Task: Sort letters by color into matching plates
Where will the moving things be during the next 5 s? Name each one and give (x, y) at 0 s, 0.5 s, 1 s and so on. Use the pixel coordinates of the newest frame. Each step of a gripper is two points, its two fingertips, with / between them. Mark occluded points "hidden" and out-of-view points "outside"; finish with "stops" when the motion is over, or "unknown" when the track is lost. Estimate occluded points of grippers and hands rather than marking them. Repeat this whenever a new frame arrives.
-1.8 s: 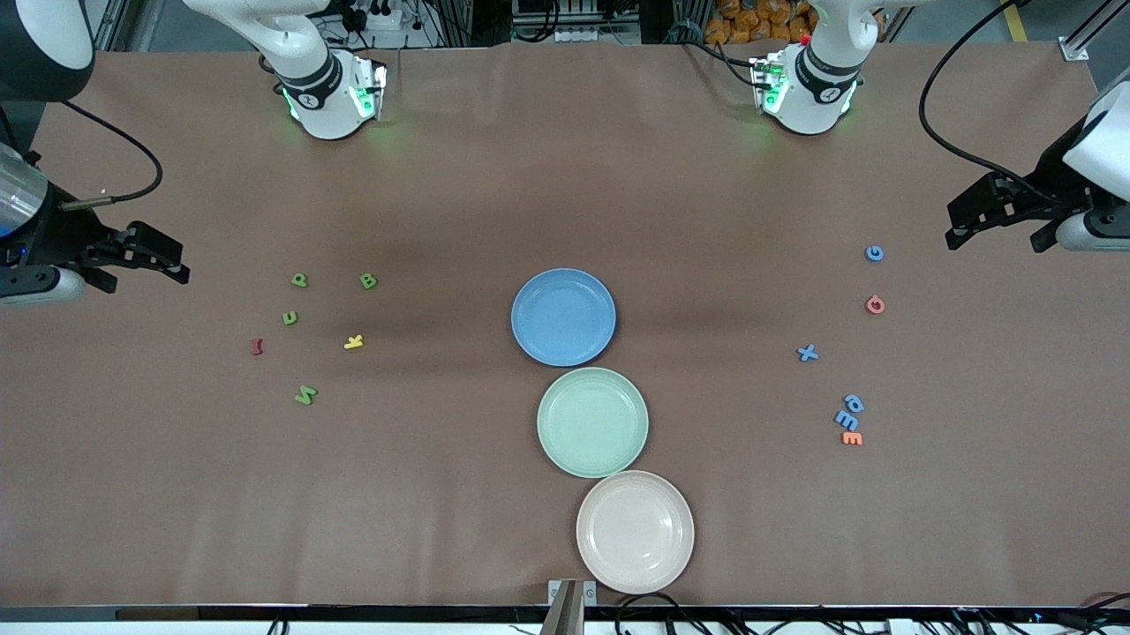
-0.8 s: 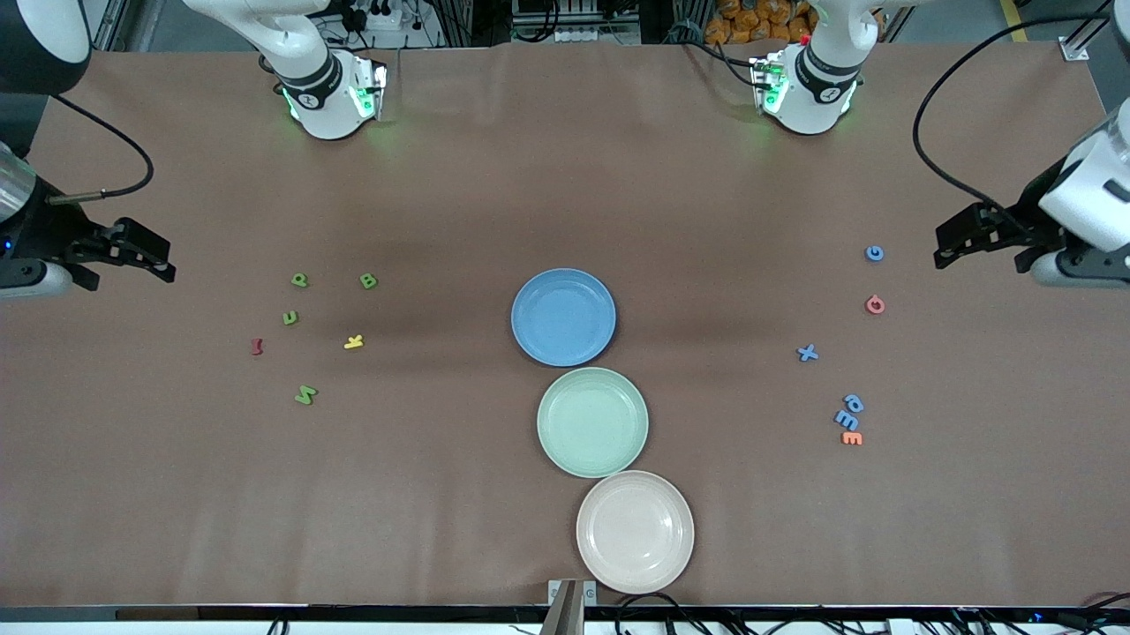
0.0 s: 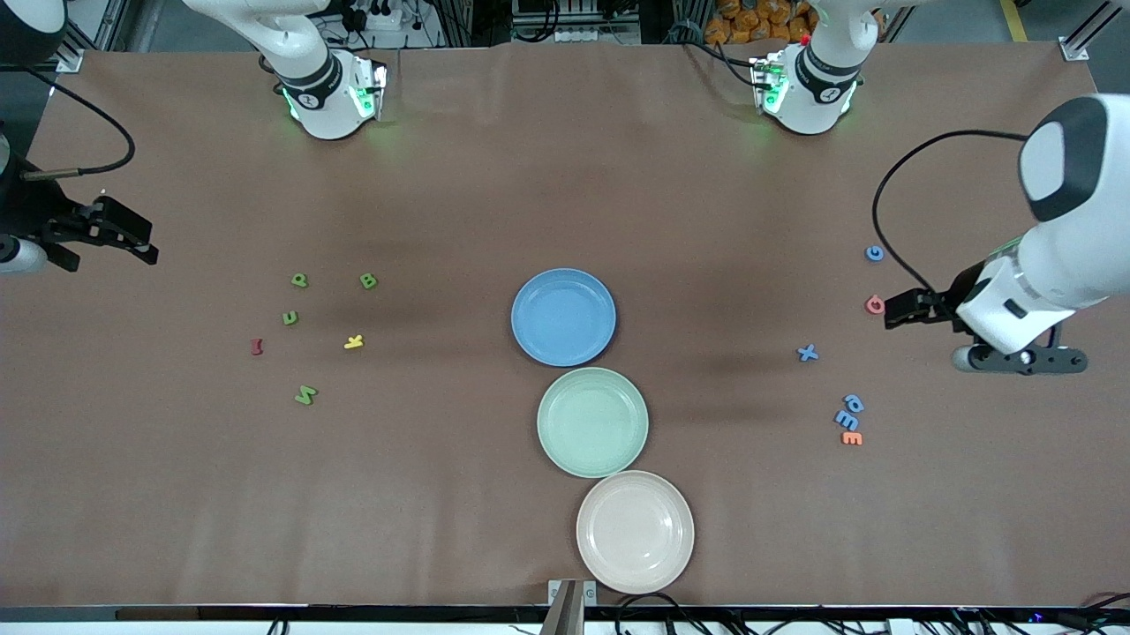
green letter N: (305, 395) (305, 395) (305, 395) (305, 395) (305, 395) (305, 395) (305, 395) (305, 395) (305, 395) (308, 396) (338, 392)
blue letter E: (846, 420) (846, 420) (846, 420) (846, 420) (846, 420) (846, 420) (832, 422) (816, 424) stops
robot's left gripper: (888, 324)/(950, 326) (877, 356)/(934, 357) (872, 382)/(927, 382) (871, 407)/(922, 406) (871, 415)/(921, 415) (868, 417)/(917, 418) (847, 422)/(896, 421) (822, 426)/(870, 423) (836, 416)/(883, 411) (825, 408)/(870, 401) (827, 408)/(871, 399)
robot's right gripper: (82, 265)/(154, 259) (129, 277)/(194, 271) (197, 323)/(253, 316) (234, 363)/(284, 364) (263, 375)/(303, 386) (280, 387)/(313, 399) (287, 385)/(317, 396) (287, 385)/(314, 395) (293, 387)/(317, 396) (301, 394)/(316, 400) (324, 391)/(340, 396)

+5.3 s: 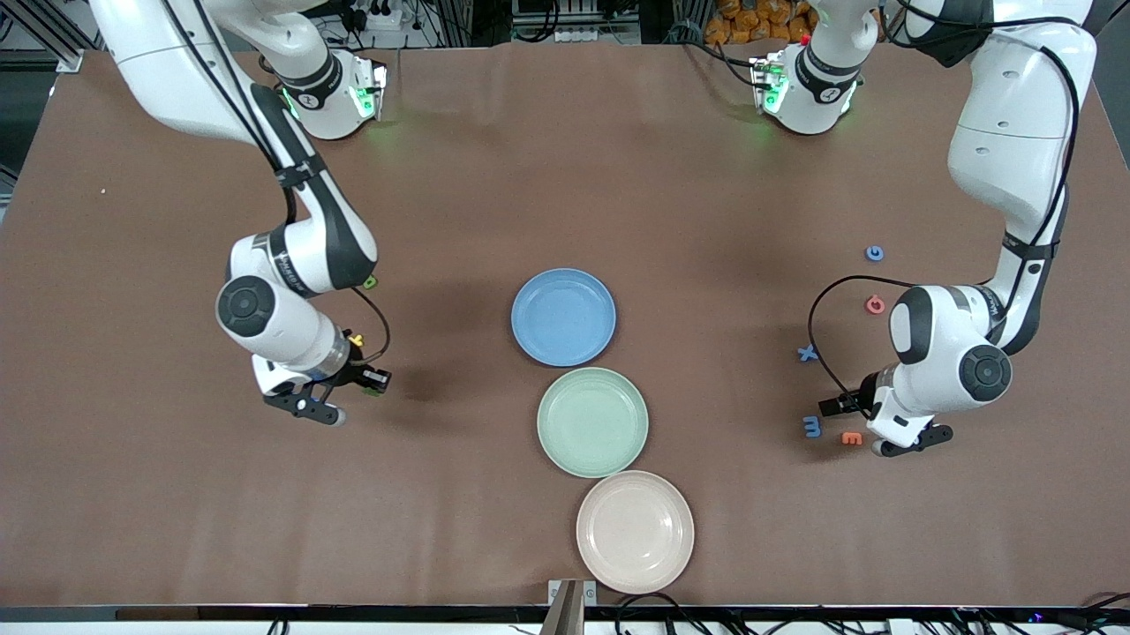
green letter N: (371, 386) (436, 372) (492, 366) (530, 375) (551, 382) (572, 388) (580, 394) stops
robot's left gripper: (825, 409)/(866, 397) (822, 413)/(864, 401) (826, 414)/(868, 403) (835, 412)/(862, 405) (842, 408)/(854, 405) (828, 405)/(840, 402) (777, 381)/(790, 376) (700, 352)/(713, 347) (655, 322)/(667, 317) (607, 300)/(621, 296) (575, 304)/(594, 298)
robot's right gripper: (366, 383)/(382, 388) (431, 364)/(447, 369) (487, 361)/(502, 368) (529, 372)/(543, 380) (562, 381)/(576, 388) (575, 387)/(588, 395) (565, 389)/(592, 403) (547, 386)/(584, 407) (473, 358)/(513, 377) (396, 306)/(442, 314) (350, 287)/(398, 283)

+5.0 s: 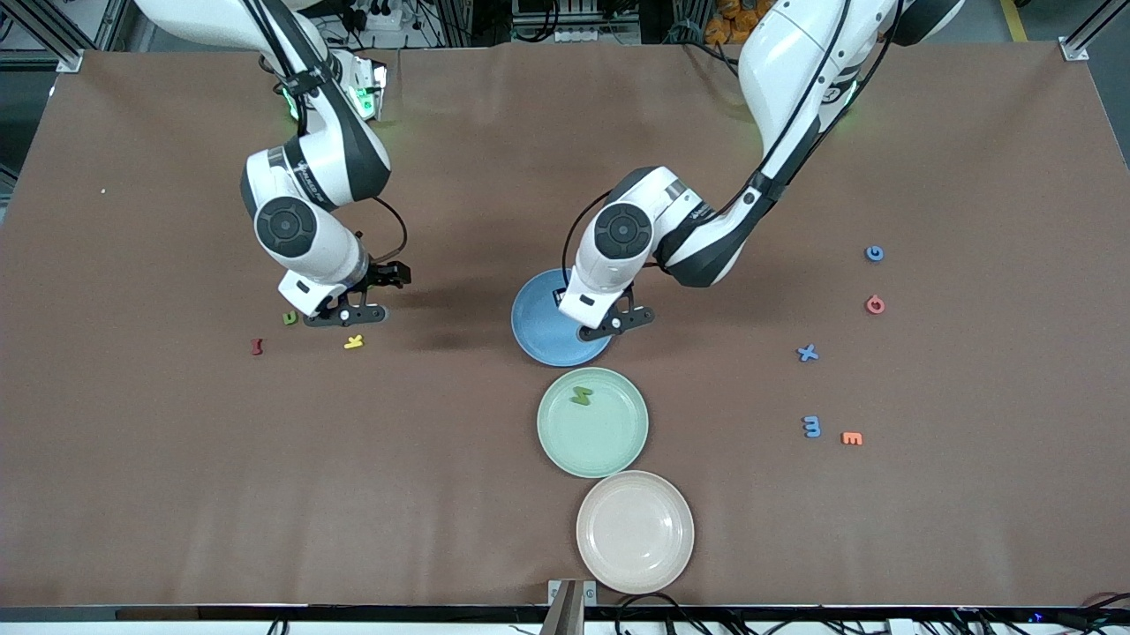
green letter B: hidden (367, 280) hidden hidden hidden hidden hidden hidden hidden hidden (498, 363)
robot's left gripper: (576, 303)/(594, 298) (581, 325)/(625, 310) (660, 379)/(705, 363) (741, 404)/(788, 394) (790, 409)/(838, 405) (799, 419)/(847, 419) (797, 420)/(844, 419) (796, 423)/(843, 419) (793, 423)/(838, 418) (806, 426)/(823, 425) (806, 428)/(820, 426)
robot's right gripper: (351, 287)/(399, 284) (349, 292)/(394, 279) (352, 293)/(393, 274) (343, 294)/(375, 271) (351, 292)/(377, 273) (358, 289)/(374, 278) (360, 288)/(371, 280) (351, 299)/(363, 292) (367, 318)/(381, 313) (417, 344)/(432, 341) (476, 363)/(491, 363)

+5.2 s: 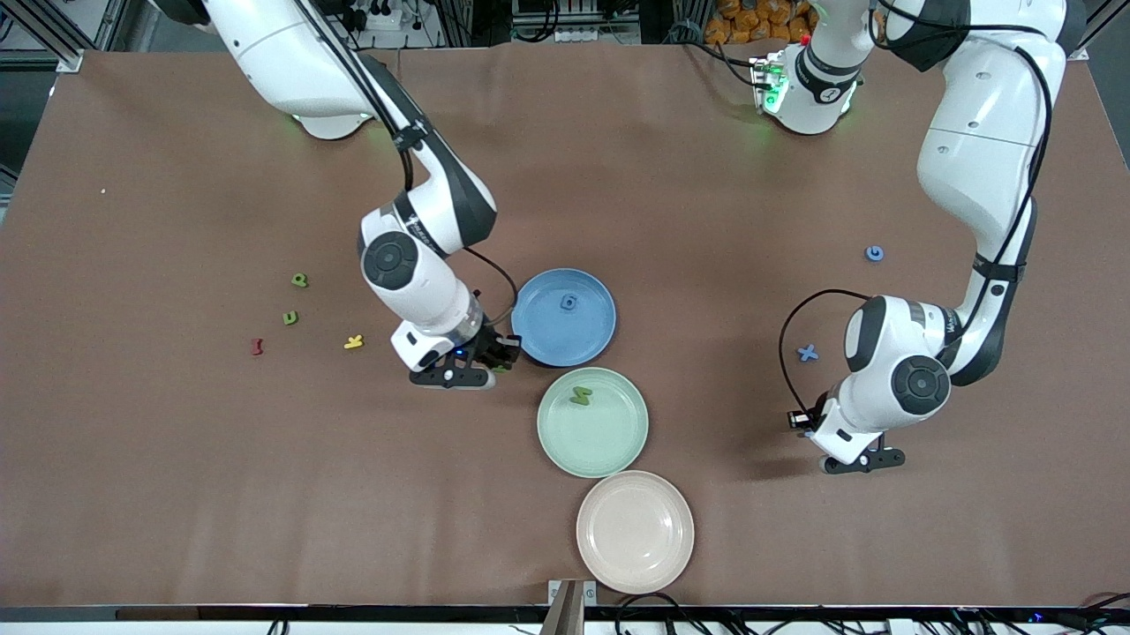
green letter B: (498, 363) (539, 379) (569, 404) (584, 416) stops
robot's left gripper: (800, 425)/(814, 423) (785, 394)/(799, 391) (772, 358)/(786, 355) (743, 329)/(756, 327) (699, 315)/(713, 312) (638, 307)/(651, 303) (579, 296)/(592, 293) (570, 303)/(606, 292) (590, 328)/(634, 313) (655, 344)/(702, 332) (727, 357)/(773, 349)
robot's right gripper: (493, 364)/(508, 365) (533, 379)/(547, 380) (565, 404)/(578, 406) (578, 408)/(595, 412) (561, 410)/(602, 422) (518, 407)/(562, 420) (451, 369)/(498, 377) (357, 300)/(404, 303) (310, 292)/(356, 289) (294, 281)/(339, 277) (276, 277)/(321, 275)

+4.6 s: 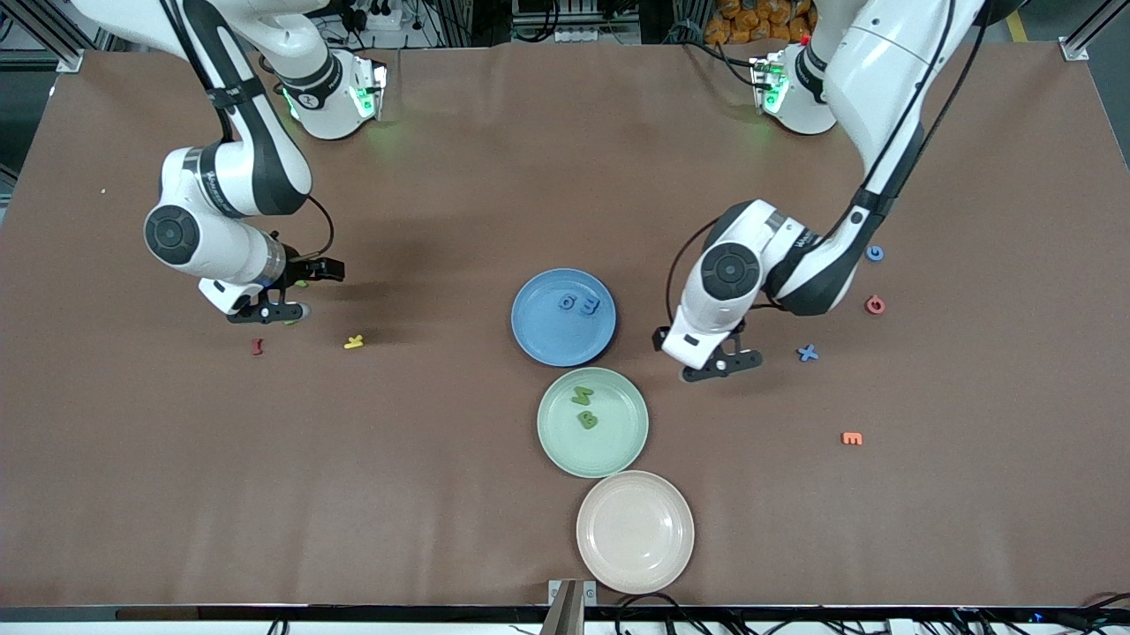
blue letter X: (807, 353) (807, 353) hidden hidden hidden hidden hidden hidden hidden (766, 362) hidden
robot's left gripper: (670, 347)/(716, 336) (740, 358)/(787, 352) (779, 361)/(826, 358) (796, 360)/(841, 353) (785, 357)/(828, 348) (779, 356)/(821, 347) (778, 357)/(820, 349) (789, 361)/(805, 357) (786, 363)/(802, 360) (747, 363)/(763, 360) (684, 350)/(700, 346)
robot's right gripper: (294, 279)/(339, 276) (274, 278)/(318, 276) (274, 276)/(315, 280) (284, 273)/(320, 281) (282, 274)/(313, 283) (280, 277)/(306, 285) (284, 278)/(307, 285) (290, 281)/(305, 285) (293, 280)/(308, 284) (300, 283)/(315, 286) (312, 290)/(327, 295)

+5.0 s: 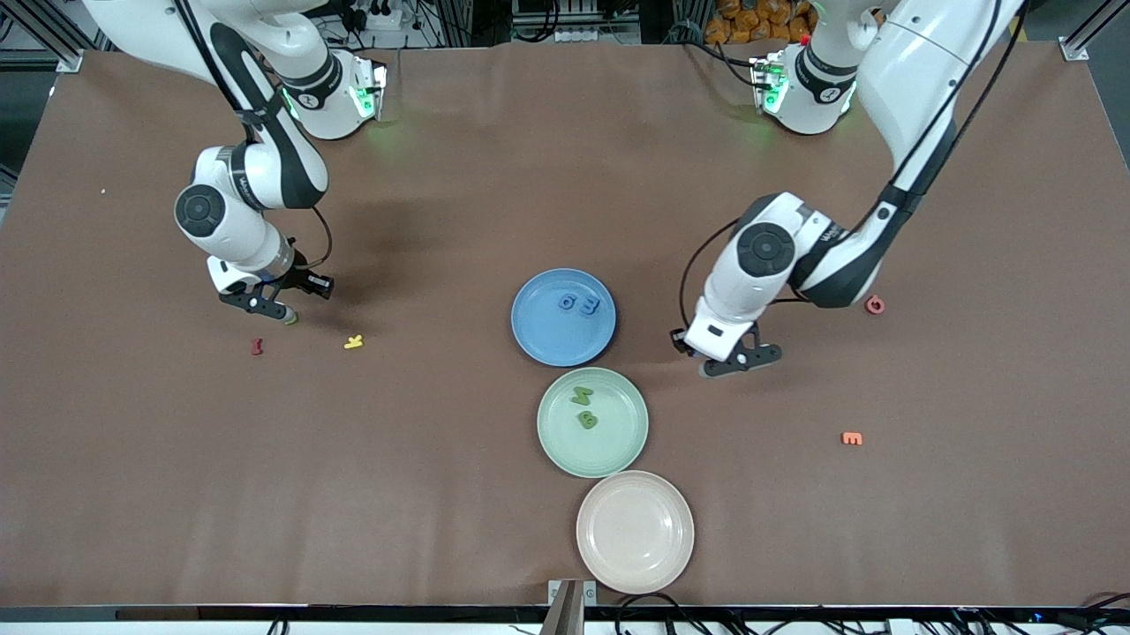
robot's left gripper: (688, 351)/(704, 347) (616, 324)/(633, 320) (570, 308)/(587, 305) (537, 282)/(562, 278) (550, 307)/(595, 296) (617, 348)/(666, 333) (716, 372)/(768, 356) (758, 358)/(811, 341) (811, 316)/(866, 311) (838, 288)/(892, 288) (836, 277)/(885, 279)
robot's right gripper: (312, 290)/(327, 294) (327, 302)/(342, 308) (346, 314)/(360, 320) (372, 321)/(387, 328) (405, 331)/(420, 337) (458, 343)/(473, 350) (523, 362)/(538, 371) (550, 382)/(565, 390) (571, 398)/(585, 405) (572, 395)/(595, 406) (559, 393)/(597, 412)

